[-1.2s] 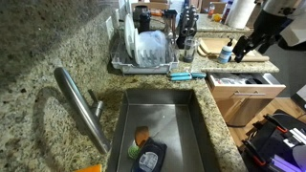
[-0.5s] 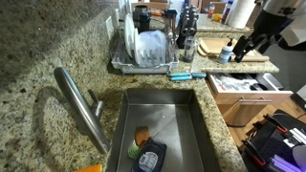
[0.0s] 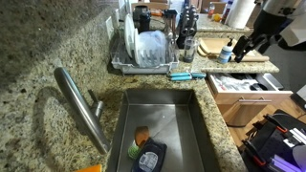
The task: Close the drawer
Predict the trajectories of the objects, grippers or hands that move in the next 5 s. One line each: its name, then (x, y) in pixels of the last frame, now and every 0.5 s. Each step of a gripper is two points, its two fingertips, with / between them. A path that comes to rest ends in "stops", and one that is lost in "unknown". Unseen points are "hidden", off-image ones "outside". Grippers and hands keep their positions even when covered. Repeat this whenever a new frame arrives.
gripper: (259, 51)/(237, 59) (259, 50)/(238, 59) (275, 70)/(250, 74) (280, 66)/(254, 69) (303, 71)/(275, 70) outside/(278, 81) outside/(281, 88) outside/(290, 101) outside/(287, 103) (300, 108)/(282, 100) (292, 114)/(277, 106)

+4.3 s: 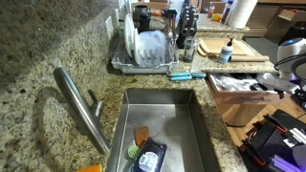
wooden utensil drawer: (248, 89) (247, 88) (247, 88) (246, 86) (244, 84) (242, 84) (242, 84) (242, 83) (238, 80) (236, 78) (236, 77)
gripper: (301, 105)/(282, 98) (297, 112)/(282, 103) (287, 110)/(271, 104) (300, 103)/(280, 99) (299, 100)/(283, 93) (286, 100)/(272, 92) (294, 98)/(276, 93) (291, 98)/(274, 92) (274, 89)/(259, 85) (271, 86)/(256, 82) (267, 90)/(252, 89)

